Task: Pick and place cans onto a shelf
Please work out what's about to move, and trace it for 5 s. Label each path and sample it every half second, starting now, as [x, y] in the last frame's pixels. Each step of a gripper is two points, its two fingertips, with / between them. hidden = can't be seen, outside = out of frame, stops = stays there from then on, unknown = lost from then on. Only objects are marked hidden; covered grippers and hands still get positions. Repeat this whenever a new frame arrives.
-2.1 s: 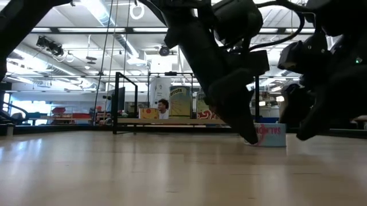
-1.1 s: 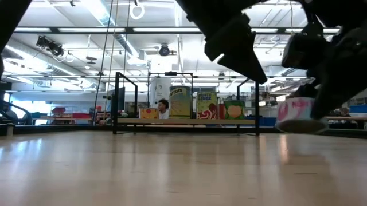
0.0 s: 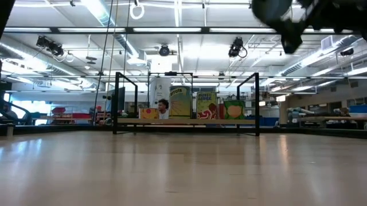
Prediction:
light blue and pink salmon can: [272, 5] [270, 1] [270, 0] [269, 0] [269, 0] [268, 0] hidden hidden hidden hidden [185, 26]
robot's left gripper: outside outside outside outside outside outside outside outside outside outside [168, 35]/[168, 33]
robot's right gripper: outside/[261, 24] outside/[260, 5] outside/[259, 1] outside/[258, 6] outside/[259, 2] outside/[259, 2] outside outside outside outside outside/[256, 11]

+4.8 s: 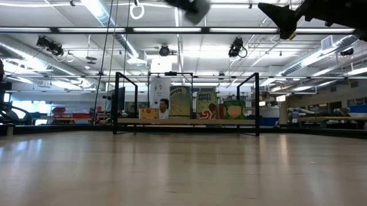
light blue and pink salmon can: [197, 10] [167, 50] [155, 77] [156, 96] [153, 103] hidden hidden hidden hidden hidden hidden
robot's left gripper: [198, 11]/[200, 11] [156, 53]/[157, 52] [155, 78]/[153, 77] [155, 97]/[152, 97] [152, 104]/[148, 104] [150, 109]/[147, 109] [148, 112]/[146, 112] [152, 112]/[151, 112] [150, 112]/[149, 112] stops
robot's right gripper: outside/[258, 4] outside/[254, 19] [257, 17]/[251, 39] [256, 26]/[251, 47] stops

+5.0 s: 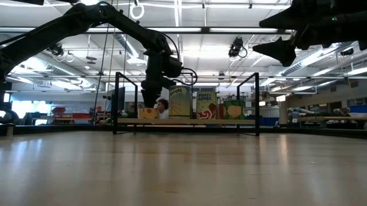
robot's left gripper: [149, 112]/[147, 112] [151, 101]/[148, 101] [162, 45]/[163, 37] [175, 8]/[174, 6] [160, 33]/[160, 32] [137, 28]/[137, 27] [116, 40]/[115, 39] [109, 54]/[108, 53] [106, 48]/[105, 47] [107, 50]/[107, 49] [103, 55]/[103, 55]
robot's right gripper: [258, 26]/[252, 49] [259, 25]/[252, 47] outside/[247, 18] [256, 2]/[251, 10] [252, 34]/[251, 38] [261, 33]/[260, 36] [275, 36]/[273, 40] [286, 30]/[283, 34] [289, 43]/[285, 47] [288, 51]/[284, 54] [288, 52]/[284, 54]

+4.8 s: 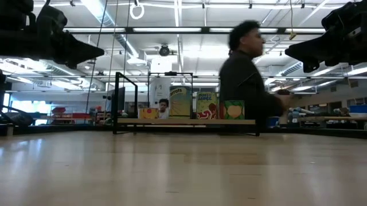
robot's left gripper: [104, 53]/[104, 52] [95, 47]/[94, 47] [89, 46]/[88, 46] stops

